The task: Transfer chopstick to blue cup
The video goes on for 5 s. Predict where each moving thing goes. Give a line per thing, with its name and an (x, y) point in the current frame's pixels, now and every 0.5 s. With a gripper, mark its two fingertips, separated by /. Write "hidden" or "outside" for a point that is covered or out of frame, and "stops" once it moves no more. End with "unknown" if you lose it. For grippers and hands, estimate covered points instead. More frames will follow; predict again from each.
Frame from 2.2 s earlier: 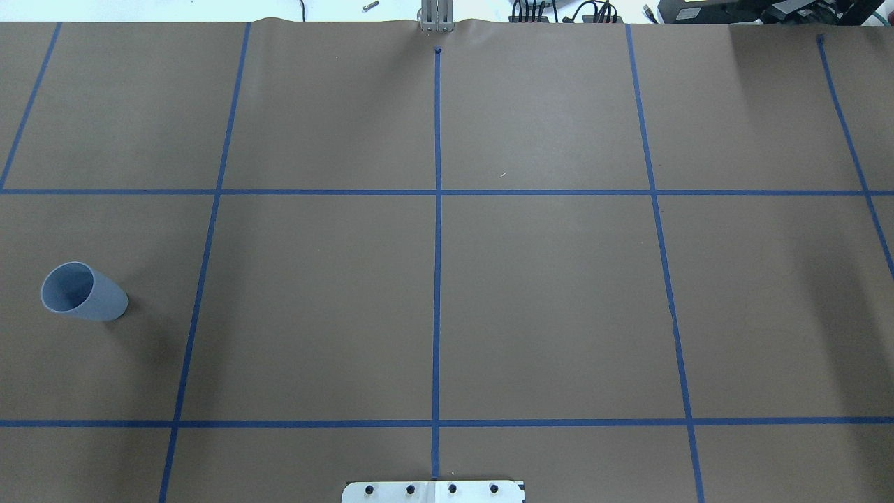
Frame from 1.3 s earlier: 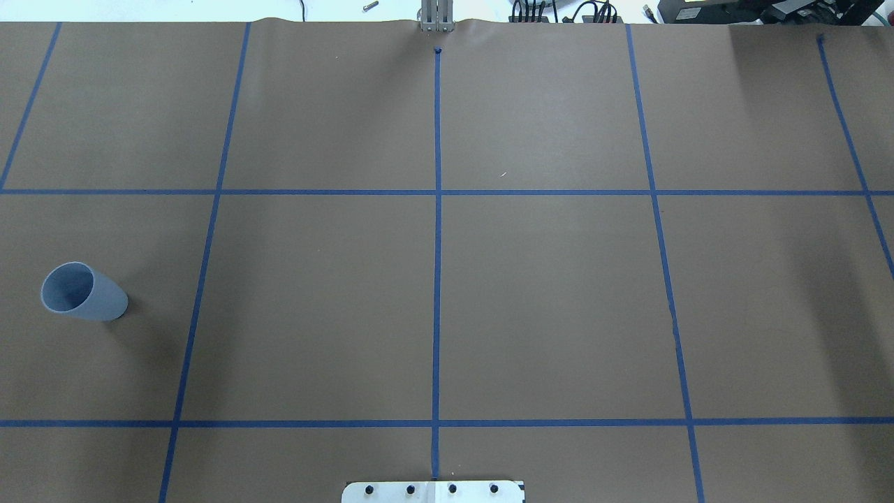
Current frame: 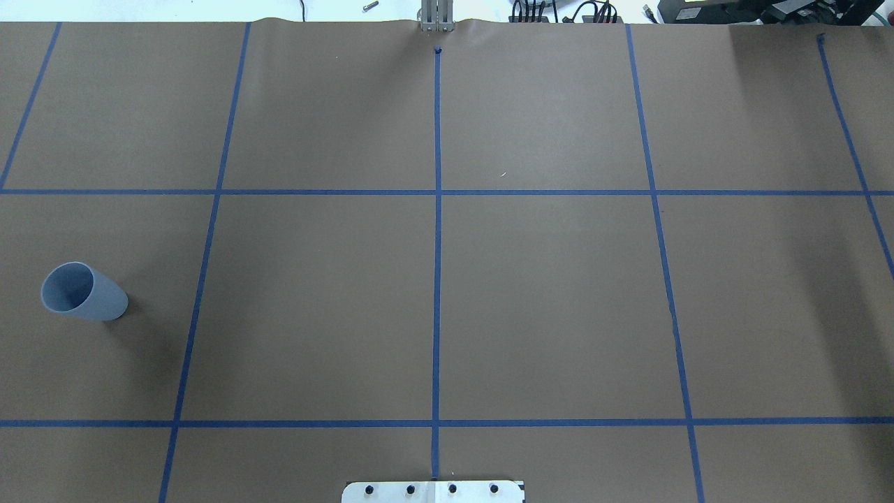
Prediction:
blue cup: (84, 292) (84, 292) (84, 292) (87, 293) (90, 293) (144, 270) (251, 228) (396, 248) (441, 270) (446, 283) (443, 285)
robot's left gripper: outside outside outside/(20, 270) (17, 281)/(63, 290) (55, 298)/(71, 302) (95, 293)/(97, 293) (222, 229)/(224, 229) (381, 240)/(383, 240) (426, 272)/(428, 272) (426, 277)/(429, 277) (400, 259)/(450, 262)
robot's right gripper: outside outside (880, 208)/outside stops

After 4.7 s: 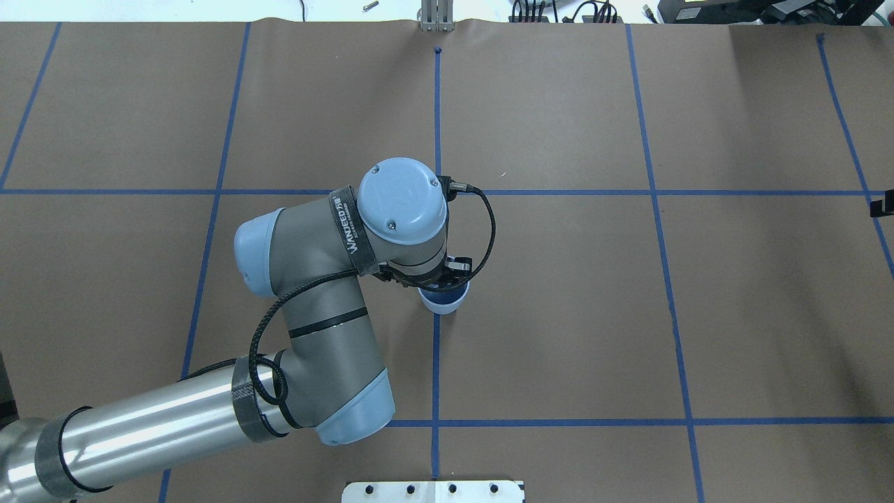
robot's left gripper: (416, 275)/(440, 276) (358, 227)/(418, 234) (135, 128)/(191, 149) outside outside outside outside stops
robot's right gripper: (874, 210)/outside (875, 212)/outside (890, 216)/outside outside outside outside outside outside outside outside outside

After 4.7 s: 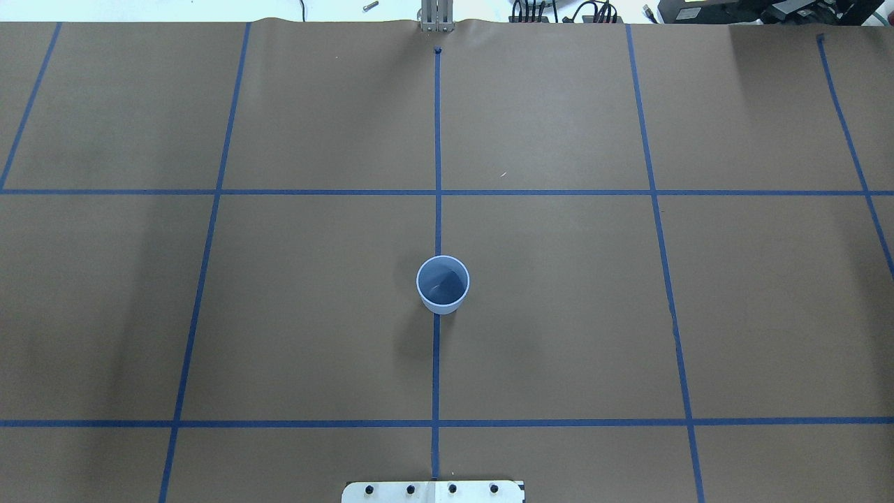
pink chopstick: hidden hidden hidden hidden hidden hidden (741, 147) (596, 174) (501, 213) (489, 249) (483, 270)
robot's right gripper: outside outside outside outside outside outside (816, 148)/(817, 142) (643, 174)/(645, 169) (544, 214)/(546, 208) (537, 259)/(539, 252) (536, 274)/(537, 268)

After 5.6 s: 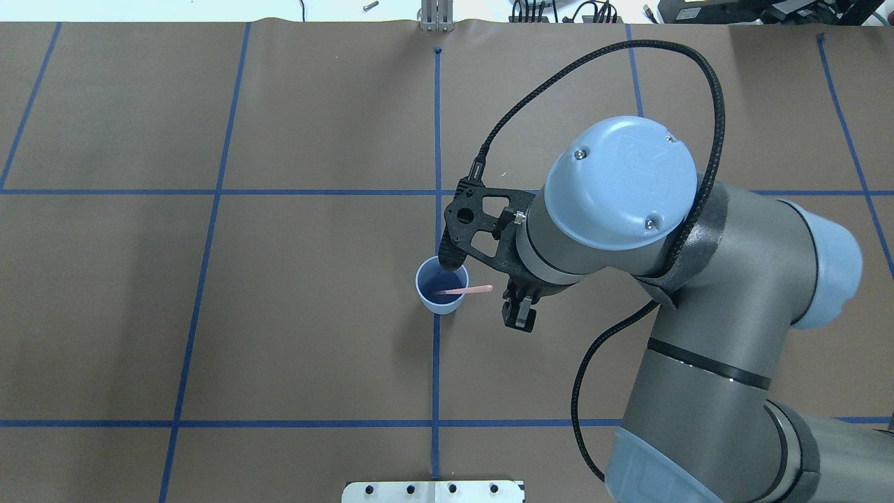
robot's right gripper: (512, 290)/(515, 276) (490, 313)/(504, 250) (495, 256)/(522, 193) (613, 147)/(655, 104) (818, 122)/(872, 103) outside outside outside outside outside outside

